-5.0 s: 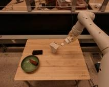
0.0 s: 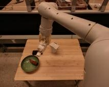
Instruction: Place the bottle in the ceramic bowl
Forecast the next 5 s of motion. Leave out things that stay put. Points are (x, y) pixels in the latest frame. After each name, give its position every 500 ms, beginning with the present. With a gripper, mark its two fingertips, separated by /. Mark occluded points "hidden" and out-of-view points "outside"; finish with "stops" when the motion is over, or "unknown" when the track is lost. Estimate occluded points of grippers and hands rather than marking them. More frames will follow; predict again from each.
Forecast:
white robot gripper: (38, 55)/(40, 54) (37, 56)/(39, 56) (35, 57)/(37, 57) (33, 59)/(35, 58) (32, 60)/(34, 59) (30, 61)/(32, 61) (28, 62)/(30, 62) (27, 64)/(29, 63) (25, 65)/(27, 64) (23, 66)/(25, 66) (22, 67)/(24, 67)

